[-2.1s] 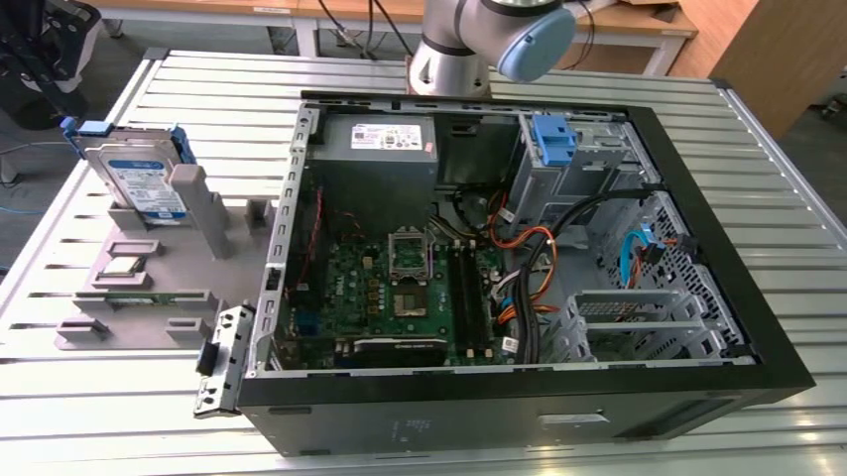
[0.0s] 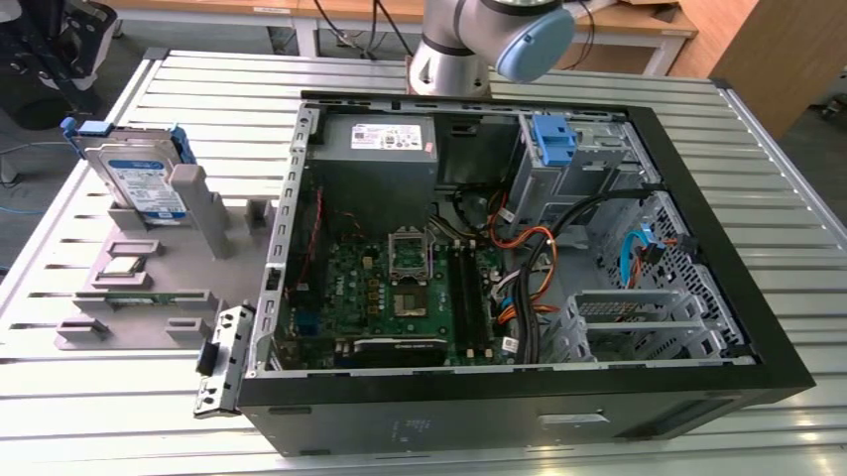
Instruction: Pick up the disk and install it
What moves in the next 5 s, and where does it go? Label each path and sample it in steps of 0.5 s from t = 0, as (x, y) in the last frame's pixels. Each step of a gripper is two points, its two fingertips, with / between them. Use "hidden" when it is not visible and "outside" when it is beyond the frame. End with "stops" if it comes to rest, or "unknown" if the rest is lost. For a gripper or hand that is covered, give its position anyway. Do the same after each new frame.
gripper: (96, 121)/(96, 121) (106, 125)/(106, 125) (115, 127)/(115, 127) (123, 131)/(123, 131) (126, 133)/(126, 133) (128, 133)/(128, 133) (130, 131)/(130, 131) (131, 131)/(131, 131) (129, 131)/(129, 131) stops

